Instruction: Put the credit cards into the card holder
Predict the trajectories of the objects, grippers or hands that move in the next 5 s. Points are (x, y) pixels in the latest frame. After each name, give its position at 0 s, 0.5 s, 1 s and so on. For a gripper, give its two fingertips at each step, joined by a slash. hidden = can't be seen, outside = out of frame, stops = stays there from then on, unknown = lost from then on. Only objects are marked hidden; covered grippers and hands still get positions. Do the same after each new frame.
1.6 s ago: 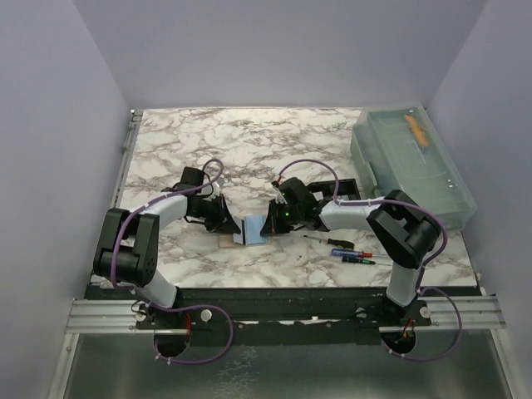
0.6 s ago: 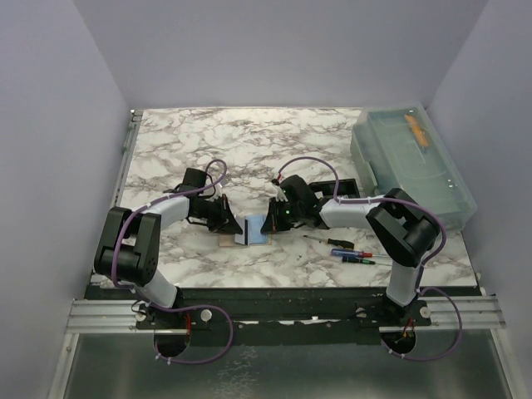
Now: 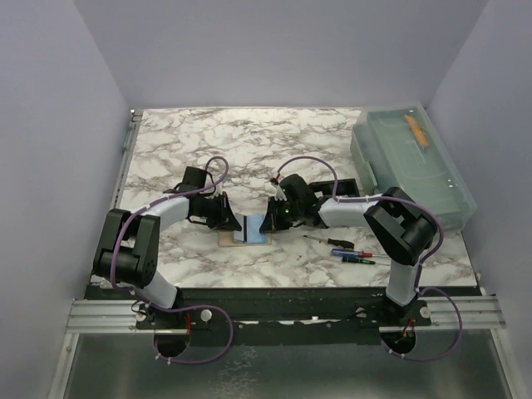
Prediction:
tan card holder with blue sleeves: (245, 229) (245, 229) (245, 229) (245, 229) (245, 229) (245, 229) (245, 229) (245, 229) (249, 229) (256, 229) (258, 229)
silver card with black stripe: (241, 229) (239, 227) (239, 226) (239, 227) (240, 227) (241, 227) (244, 228) (249, 228) (255, 228) (262, 228) (265, 228)
robot's left gripper: (241, 228)/(241, 228) (240, 227)/(240, 227) (240, 226)/(240, 226) (244, 225)/(244, 225) (237, 231)/(242, 229) (239, 231)/(240, 231) (242, 232)/(246, 230) (241, 231)/(250, 229) (243, 230)/(253, 228) (247, 229)/(251, 228) (254, 227)/(256, 227)
robot's right gripper: (262, 229)/(262, 229) (261, 229)/(261, 229) (261, 229)/(261, 229) (261, 229)/(261, 229) (261, 229)/(261, 229) (261, 229)/(261, 229) (261, 229)/(261, 229) (261, 229)/(261, 229) (262, 228)/(267, 228) (271, 227)/(278, 227) (279, 227)/(281, 227)

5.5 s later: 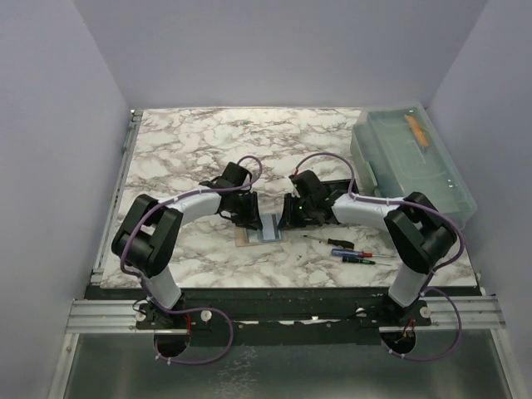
silver card with black stripe: (269, 228) (271, 228) (271, 228) (271, 228) (268, 228) (263, 230) (257, 231) (253, 231) (249, 230) stops
robot's left gripper: (258, 228)/(262, 227) (262, 222)/(263, 222) (264, 229)/(264, 229) (264, 229)/(264, 229) (262, 228)/(264, 228) (249, 219)/(253, 218) (235, 206)/(240, 205) (230, 203)/(235, 202) (244, 201)/(251, 199) (300, 204)/(305, 201) (295, 210)/(299, 207)
robot's right gripper: (279, 227)/(282, 227) (278, 224)/(284, 224) (275, 226)/(282, 227) (275, 227)/(281, 228) (270, 225)/(276, 226) (261, 225)/(269, 226) (248, 227)/(260, 229) (235, 230)/(250, 231) (274, 201)/(288, 202) (316, 192)/(336, 198) (310, 201)/(328, 208)

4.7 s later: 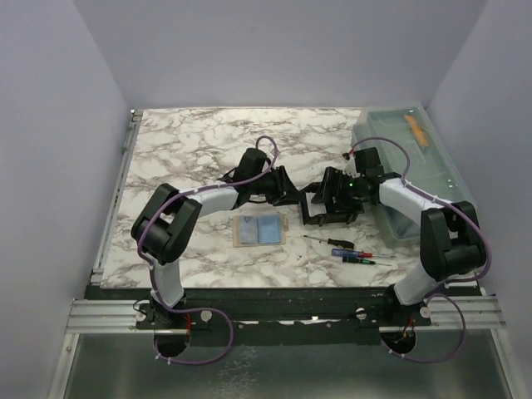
robot's left gripper: (298, 201)/(303, 198) (295, 211)/(299, 209) stops
robot's right gripper: (313, 200)/(332, 207) (309, 200)/(325, 206) (315, 201)/(323, 204) (318, 200)/(322, 202) (316, 201)/(316, 201) (314, 200)/(327, 204) (308, 200)/(322, 206) (313, 198)/(321, 201) (317, 200)/(320, 201) (320, 200)/(320, 200) (328, 198)/(328, 198)

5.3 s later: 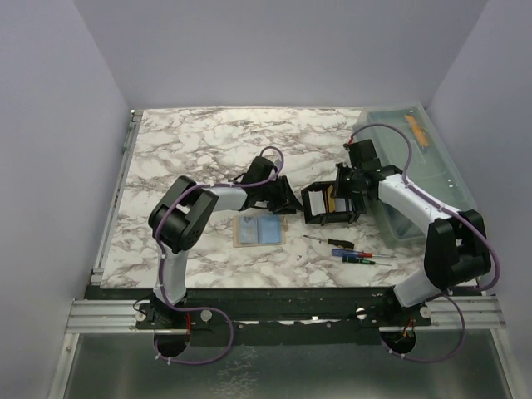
gold card with black stripe: (332, 199) (337, 187) (278, 213) (267, 225) (265, 228) (263, 230) (261, 229) (260, 227) (258, 227) (255, 229) (251, 230)
robot's left gripper: (295, 211)/(302, 208) (279, 202)/(287, 199) (249, 231)/(256, 229) (241, 235)/(246, 233) (240, 235)/(245, 233) (240, 235)/(245, 233) (240, 236)/(245, 234) (240, 237)/(245, 235) (240, 236)/(246, 234) (227, 229)/(235, 225) (233, 236)/(235, 235)
robot's right gripper: (334, 195)/(334, 195) (339, 181)/(339, 181) (280, 206)/(280, 206) (268, 217)/(268, 217) (267, 221)/(267, 221) (265, 225)/(265, 225) (263, 224)/(263, 224) (264, 219)/(264, 219) (258, 220)/(258, 220) (259, 223)/(259, 223) (254, 227)/(254, 227)

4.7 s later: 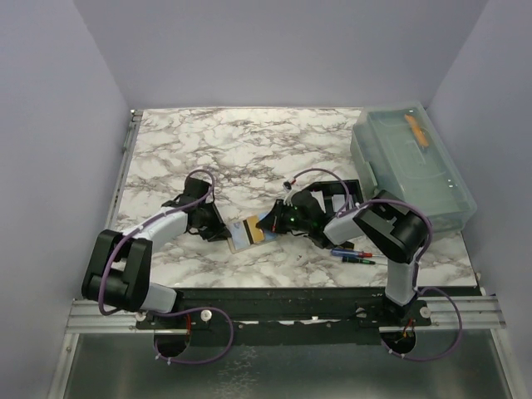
robot's left gripper: (227, 237)/(230, 234) (235, 236)/(236, 234) (232, 236)/(235, 233) (221, 226)/(229, 221) (243, 213)/(251, 208) (297, 208)/(303, 204) (299, 210)/(305, 207) stops
robot's right gripper: (257, 225)/(257, 225) (253, 227)/(253, 227) (249, 227)/(250, 227) (260, 217)/(272, 216) (317, 181)/(339, 185) (313, 198)/(333, 204) (307, 201)/(323, 207) (313, 198)/(322, 202) (319, 198)/(320, 198) (317, 198)/(317, 198) (313, 197)/(329, 200)

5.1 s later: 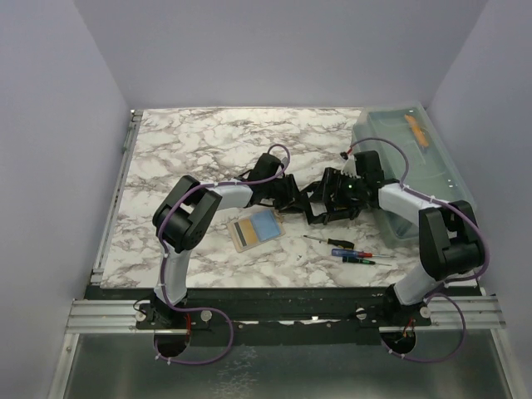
robot's left gripper: (302, 210)/(308, 207) (302, 210)/(308, 207) (304, 208)/(309, 205) (304, 208)/(309, 205) (302, 209)/(308, 206) (302, 209)/(308, 207) (302, 210)/(308, 208) (301, 210)/(307, 207) (299, 205)/(306, 202) (298, 199)/(304, 197) (298, 199)/(305, 197)
robot's right gripper: (310, 199)/(326, 203) (312, 198)/(322, 201) (311, 196)/(324, 200) (312, 201)/(330, 205) (311, 201)/(322, 205) (315, 196)/(319, 197) (317, 193)/(317, 193) (321, 195)/(321, 195) (319, 194)/(330, 196) (309, 195)/(329, 200) (311, 195)/(322, 199)

